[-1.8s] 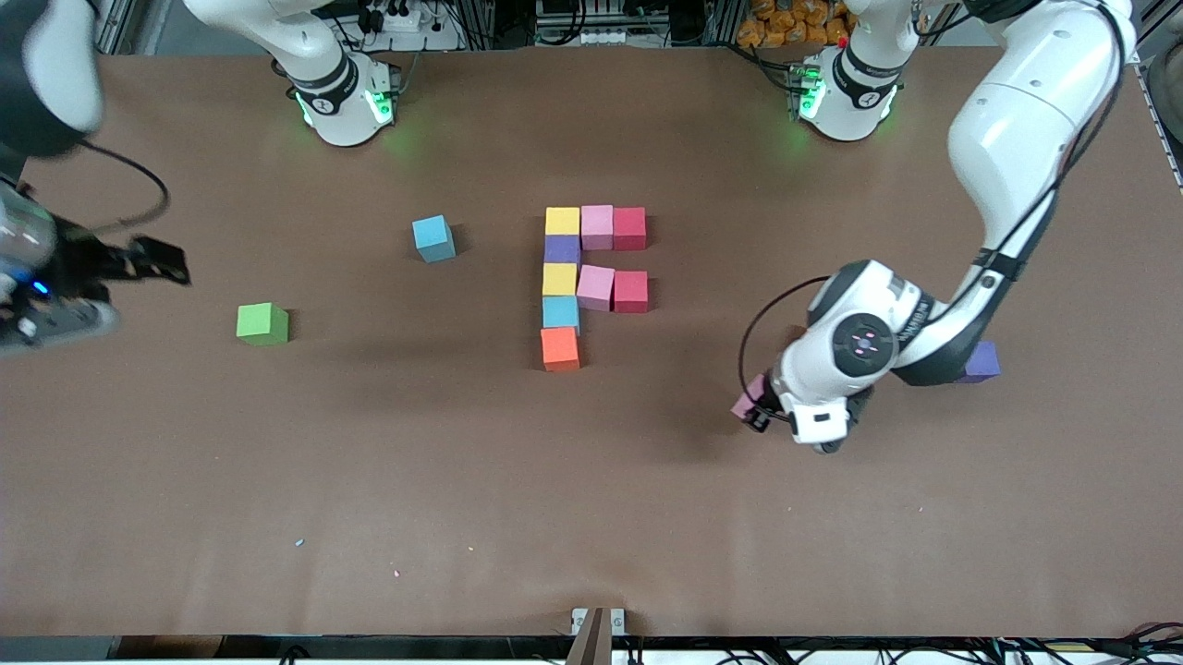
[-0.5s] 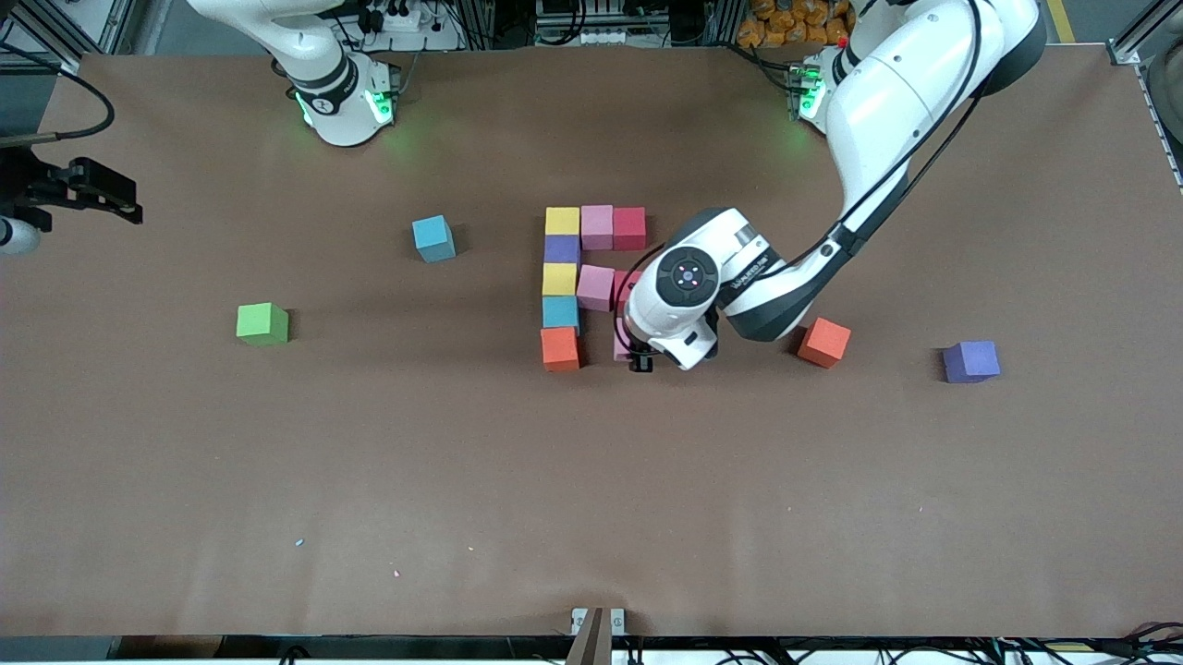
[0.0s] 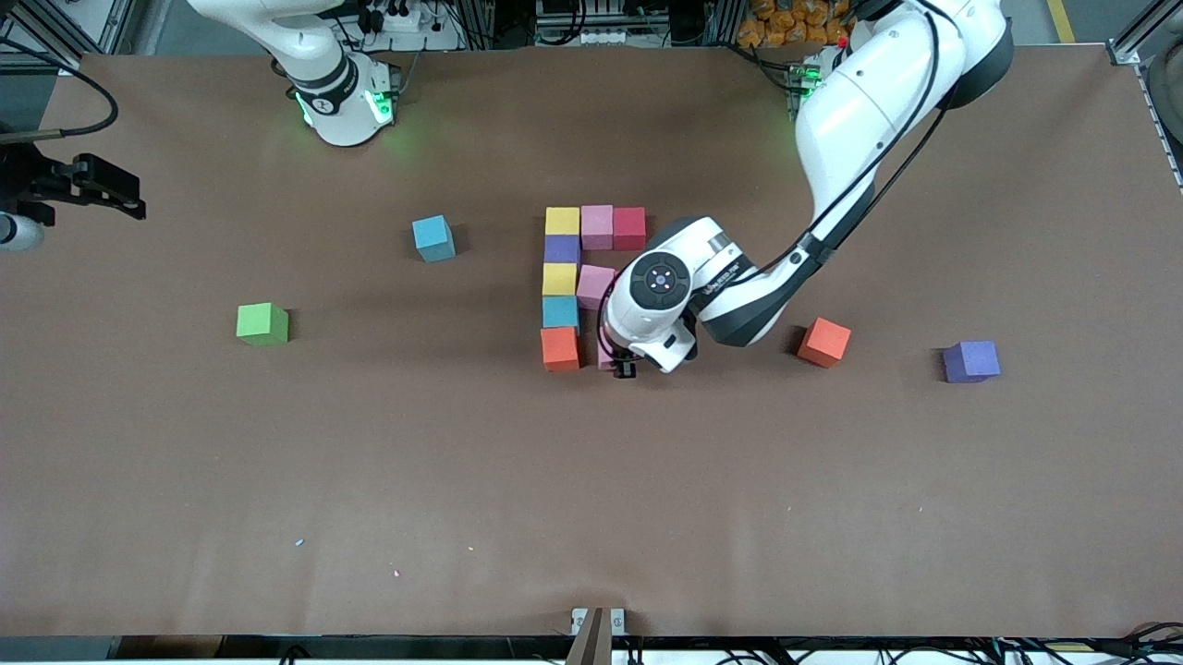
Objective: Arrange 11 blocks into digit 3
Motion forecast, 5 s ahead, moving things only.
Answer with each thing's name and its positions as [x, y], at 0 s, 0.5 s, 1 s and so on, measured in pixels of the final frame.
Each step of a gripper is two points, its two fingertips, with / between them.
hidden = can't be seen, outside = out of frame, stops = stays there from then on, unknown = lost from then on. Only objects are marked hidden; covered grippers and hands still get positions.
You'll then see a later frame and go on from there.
robot's left gripper: [616, 364]/[614, 332] [603, 368]/[601, 337] [600, 365]/[598, 335] [598, 364]/[597, 333] [596, 363]/[594, 334] [594, 365]/[592, 335] [591, 375]/[591, 329] [601, 379]/[602, 329] [676, 370]/[688, 319] [764, 358]/[786, 312] [815, 361]/[842, 320]

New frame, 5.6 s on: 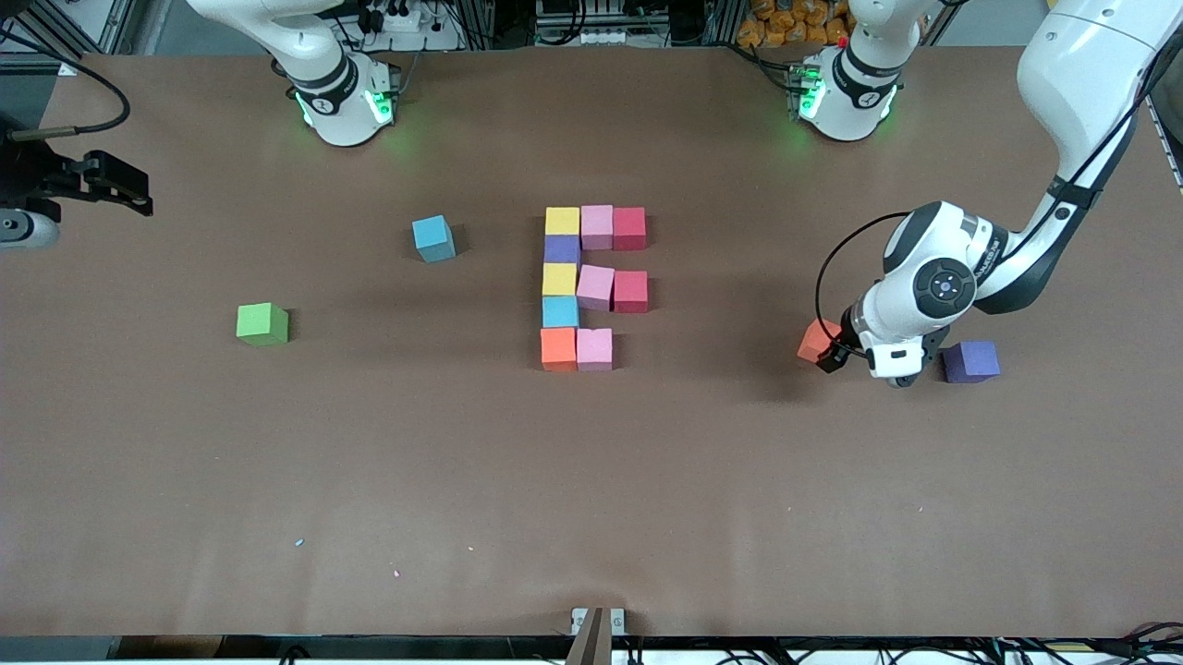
orange block: [823, 342] [826, 344] [821, 350] [773, 365] [713, 370] [676, 363] [650, 357] [637, 352] stops
robot's left gripper: [825, 359]/[852, 320] [819, 360]/[849, 324] [825, 367]/[842, 344] [773, 382]/[784, 354] [715, 389]/[720, 359] [679, 378]/[682, 348] [654, 373]/[653, 344] [639, 368]/[639, 339] stops
robot's right gripper: [64, 214]/[148, 207] [64, 214]/[148, 207] [64, 214]/[148, 207] [63, 213]/[147, 207] [61, 215]/[146, 208] [61, 221]/[146, 214] [82, 225]/[167, 215] [94, 228]/[177, 217] [97, 229]/[179, 218] [89, 232]/[173, 222] [81, 236]/[166, 227]

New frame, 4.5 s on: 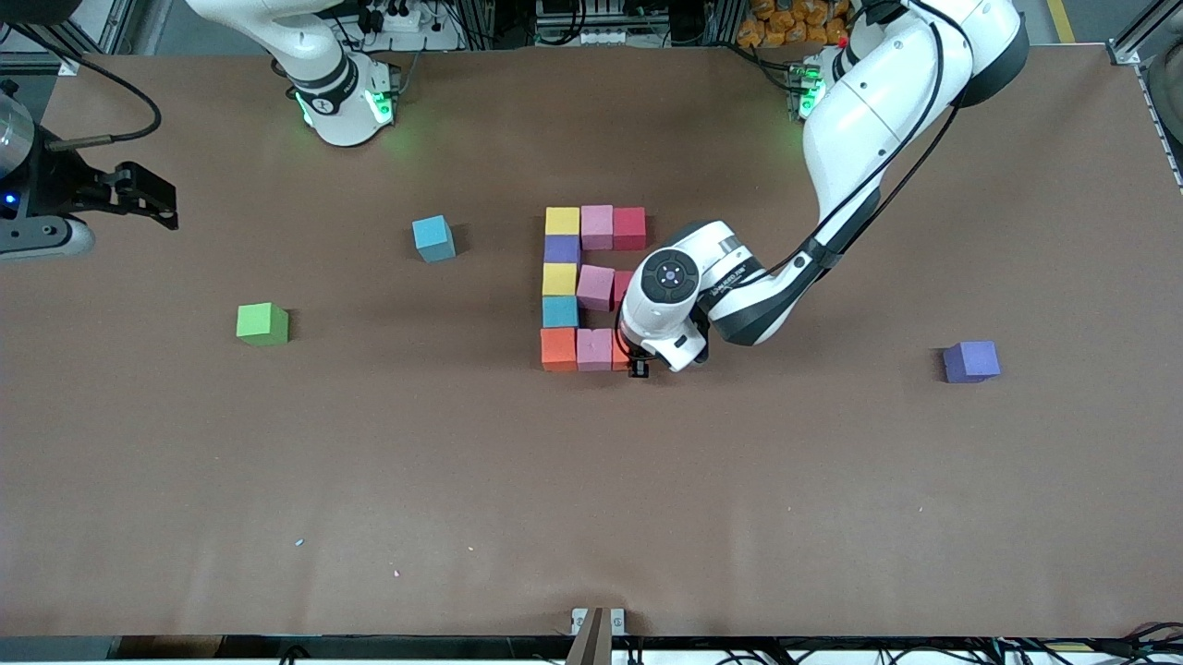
robot's left gripper: [632, 366]/[632, 337] [633, 366]/[633, 337] [633, 366]/[633, 337] [633, 374]/[633, 328] [629, 380]/[628, 333] [630, 377]/[631, 327] [650, 375]/[660, 323] [697, 366]/[719, 314] [718, 365]/[749, 316] [805, 343]/[855, 304] [897, 300]/[962, 276]
robot's right gripper: [89, 232]/[173, 222] [79, 236]/[164, 227] [41, 229]/[128, 225] [10, 209]/[98, 208] outside/[80, 198] outside/[86, 194] [7, 192]/[93, 192] stops

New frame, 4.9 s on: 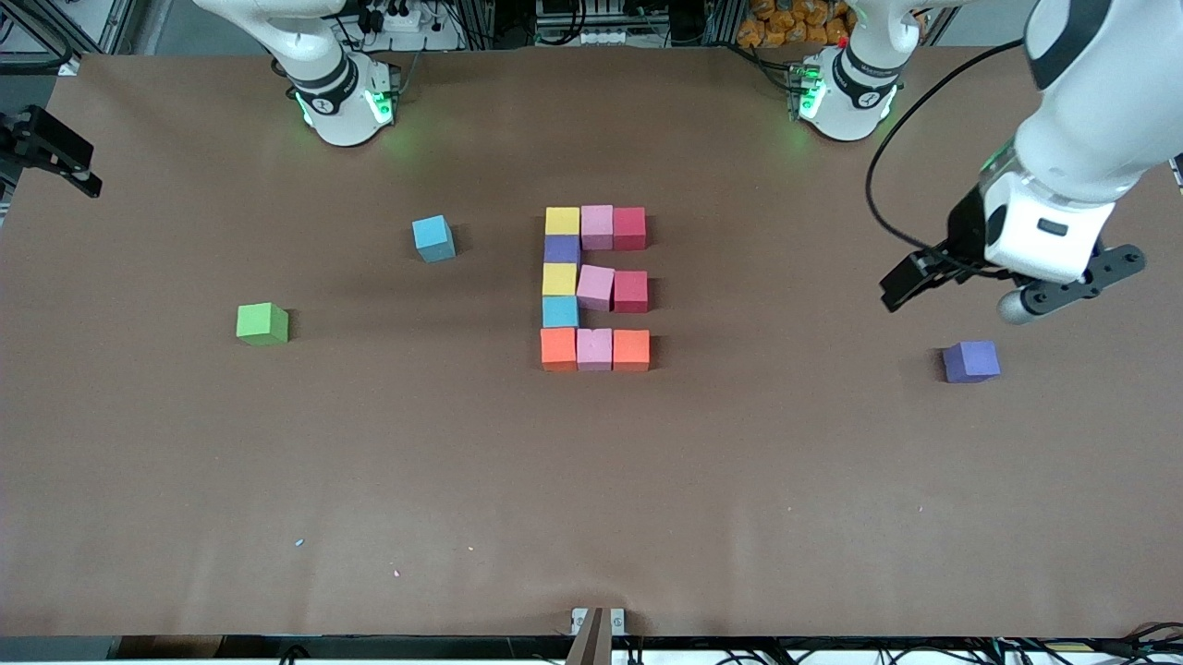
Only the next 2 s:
robot's left gripper: [887, 308]/[948, 280] [961, 249]/[1037, 239] [968, 225]/[1046, 216] [999, 227]/[1080, 224] [998, 230]/[1078, 228]
robot's right gripper: [6, 194]/[96, 191] [4, 194]/[94, 191] outside/[87, 194] outside/[69, 200] outside/[62, 200]

